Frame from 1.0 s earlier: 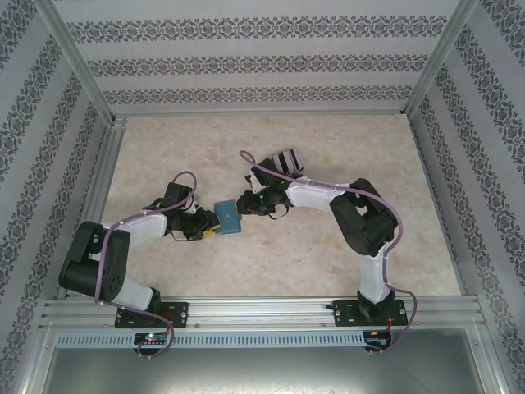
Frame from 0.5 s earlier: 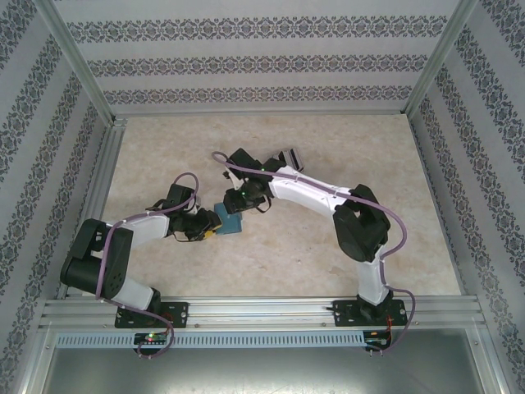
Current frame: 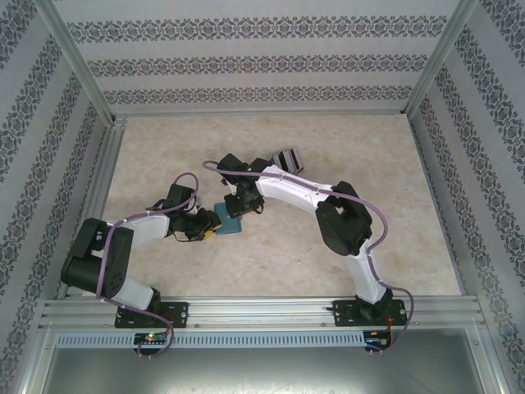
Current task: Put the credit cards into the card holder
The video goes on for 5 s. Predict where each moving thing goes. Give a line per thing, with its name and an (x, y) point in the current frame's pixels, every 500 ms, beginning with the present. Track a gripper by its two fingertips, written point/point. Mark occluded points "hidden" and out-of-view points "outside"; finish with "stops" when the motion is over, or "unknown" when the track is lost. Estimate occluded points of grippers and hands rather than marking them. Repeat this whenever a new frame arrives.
robot's right gripper: (235, 214)/(244, 210) (232, 213)/(239, 210) (238, 211)/(239, 211) (231, 214)/(231, 213) (230, 215)/(231, 215) (229, 216)/(230, 216) (228, 214)/(229, 214) (228, 217)/(228, 217) (228, 215)/(229, 215) (228, 215)/(228, 215) (227, 212)/(234, 211)

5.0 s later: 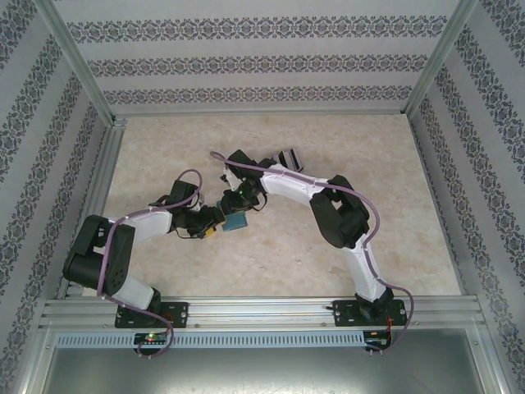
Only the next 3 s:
robot's left gripper: (215, 229)/(224, 222) (178, 195)/(198, 186) (130, 202)/(158, 188) (132, 203)/(161, 194) (148, 192)/(175, 189) (159, 182)/(186, 184) (159, 184)/(186, 185)
robot's right gripper: (227, 212)/(234, 211) (246, 183)/(261, 177) (321, 186)/(350, 184) (355, 180)/(385, 185) (339, 183)/(368, 183) (340, 178)/(367, 178) (339, 178)/(367, 178)

